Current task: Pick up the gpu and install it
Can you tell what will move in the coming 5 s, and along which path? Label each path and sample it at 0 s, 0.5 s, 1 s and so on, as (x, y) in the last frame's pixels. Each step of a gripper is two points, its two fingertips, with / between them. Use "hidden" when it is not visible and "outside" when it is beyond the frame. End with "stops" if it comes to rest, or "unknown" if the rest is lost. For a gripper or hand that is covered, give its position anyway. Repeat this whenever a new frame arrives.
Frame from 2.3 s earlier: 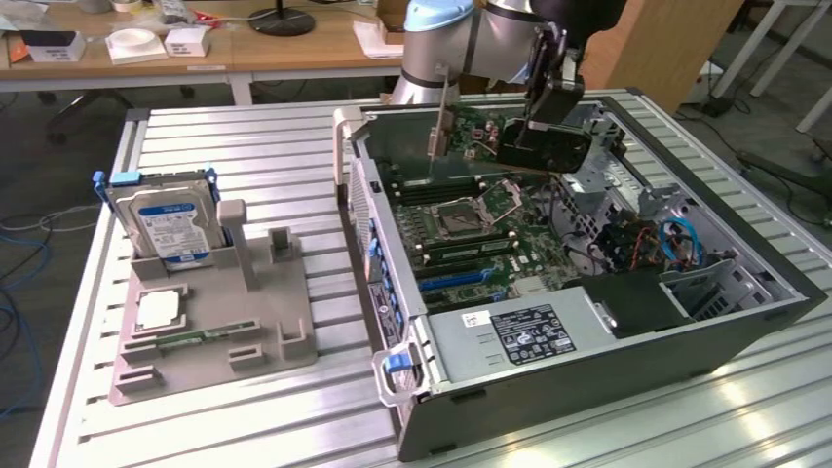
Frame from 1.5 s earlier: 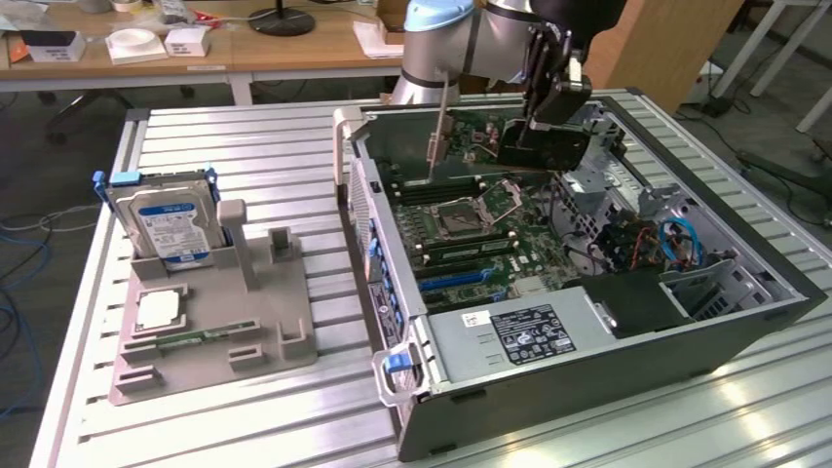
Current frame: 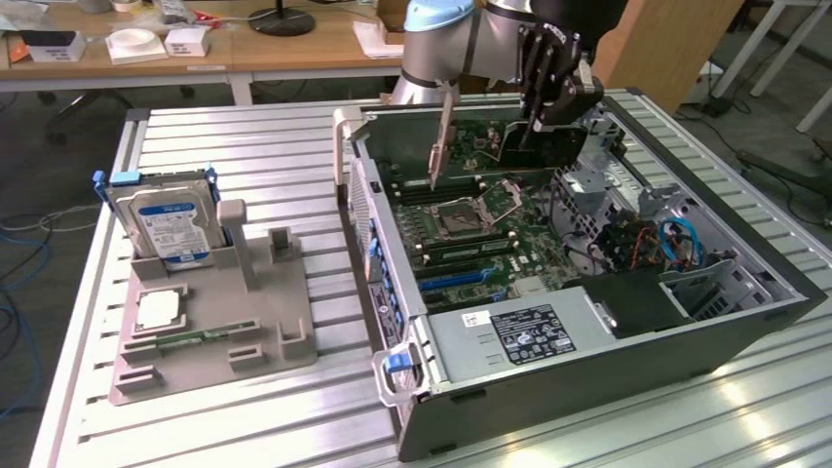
green graphics card with black heatsink: (507, 144) (507, 146) (506, 150) (505, 154) (504, 159) (503, 162) (502, 162) (502, 163) (502, 164) (501, 167) (499, 171)
gripper: (523, 140)/(528, 150) (522, 141)/(529, 151) (522, 143)/(528, 153) (521, 146)/(527, 156) (520, 151)/(527, 161) (519, 155)/(525, 165) (518, 155)/(525, 165) (518, 156)/(525, 165) (518, 156)/(525, 166) (517, 159)/(523, 169) (515, 165)/(521, 175)

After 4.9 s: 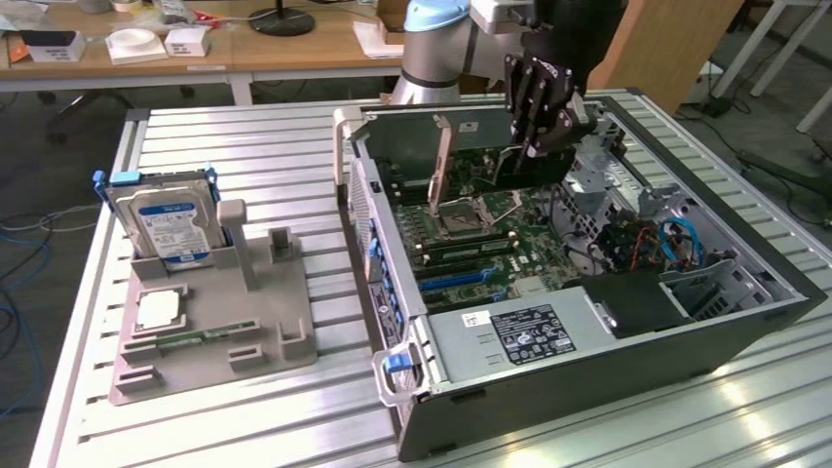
green graphics card with black heatsink: (499, 170) (497, 174) (494, 177) (492, 180) (490, 182) (488, 185) (486, 189) (483, 191) (481, 194) stops
gripper: (515, 164)/(522, 174) (513, 168)/(519, 177) (508, 170)/(514, 180) (507, 173)/(513, 183) (505, 175)/(511, 185) (503, 178)/(509, 188) (501, 181)/(507, 191) (498, 184)/(504, 194) (496, 186)/(501, 196) stops

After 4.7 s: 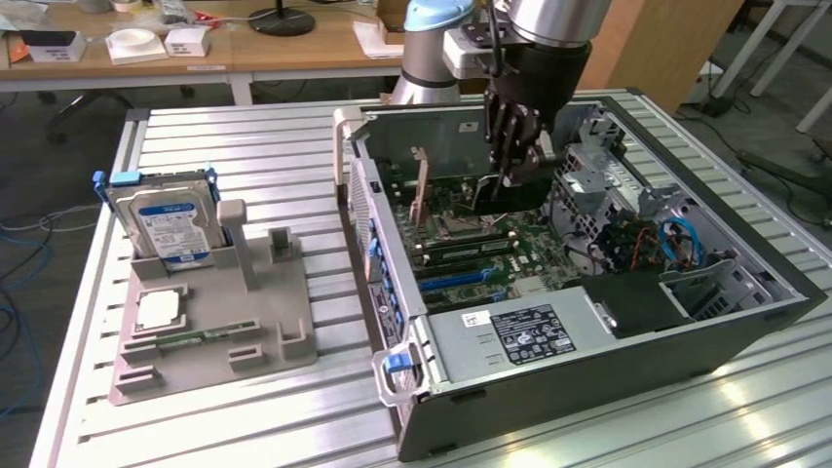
green graphics card with black heatsink: (480, 198) (478, 200) (476, 203) (474, 206) (473, 208) (472, 211) (472, 213) (471, 216) (471, 218) stops
gripper: (494, 190)/(500, 200) (492, 194)/(497, 204) (486, 196)/(492, 206) (483, 199)/(488, 209) (483, 201)/(488, 211) (483, 203)/(488, 214) (483, 206)/(488, 216) (482, 208)/(487, 218) (483, 211)/(488, 221) stops

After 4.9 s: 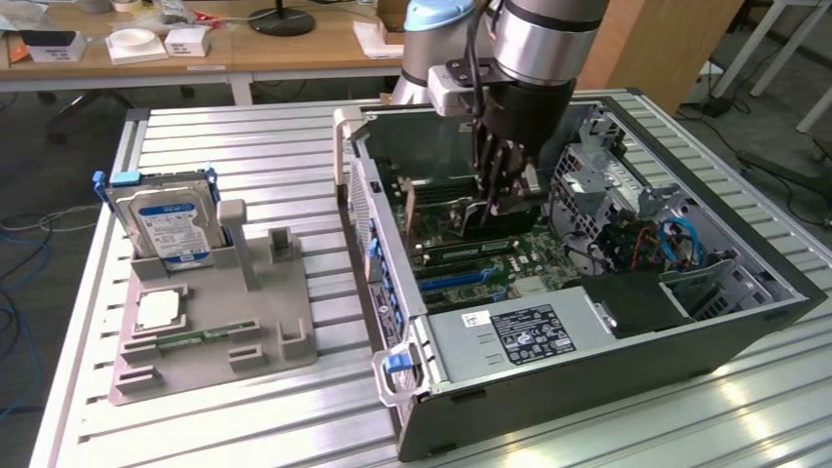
green graphics card with black heatsink: (471, 224) (469, 227) (467, 231) (467, 233) (467, 235) (466, 237) (465, 239) (465, 240) (464, 243) stops
gripper: (483, 217)/(489, 227) (481, 221)/(487, 231) (479, 224)/(484, 234) (478, 226)/(483, 236) (478, 227)/(483, 238) (477, 229)/(482, 239) (478, 230)/(482, 241) (476, 232)/(481, 243) (475, 235)/(480, 245) stops

